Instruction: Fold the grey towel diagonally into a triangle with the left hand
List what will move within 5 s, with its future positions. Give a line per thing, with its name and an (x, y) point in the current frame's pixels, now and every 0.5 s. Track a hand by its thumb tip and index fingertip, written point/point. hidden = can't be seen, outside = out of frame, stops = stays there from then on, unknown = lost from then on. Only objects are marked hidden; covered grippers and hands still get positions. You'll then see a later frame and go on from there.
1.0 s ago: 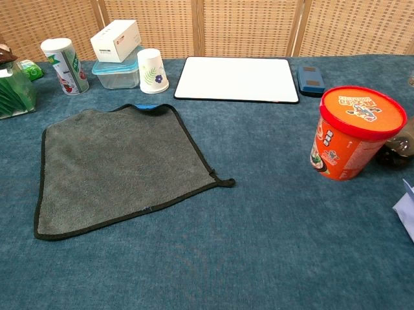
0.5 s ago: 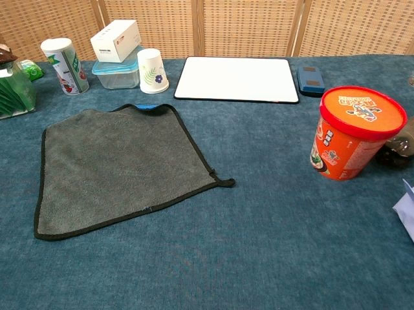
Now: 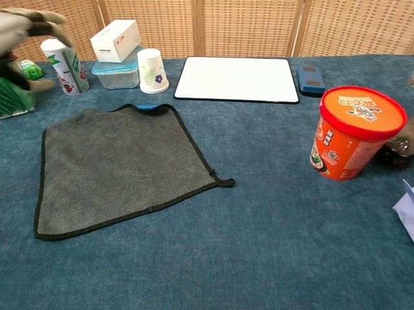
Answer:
left robot hand: (53, 84)/(71, 46) (107, 98)/(129, 65) (130, 108)/(153, 75) (144, 115)/(167, 84) (152, 117)/(167, 96) (158, 110)/(161, 103) (157, 106)/(157, 102) (148, 103)/(148, 99) (132, 104)/(134, 100) (120, 110)/(123, 105) (112, 125)/(113, 118)

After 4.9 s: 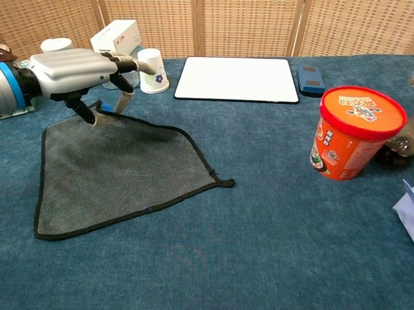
grey and blue towel: (111, 169) (108, 174) (105, 178) (103, 179) (101, 180) (97, 181) (95, 183) stops
left robot hand: (116, 120)/(116, 114) (97, 143)/(99, 137) (83, 166)/(84, 160) (71, 188)/(72, 181) (59, 201)/(60, 194) (44, 211)/(46, 205) (40, 218)/(42, 212) (33, 219)/(81, 191) (21, 216)/(86, 170) (13, 214)/(82, 158) outside

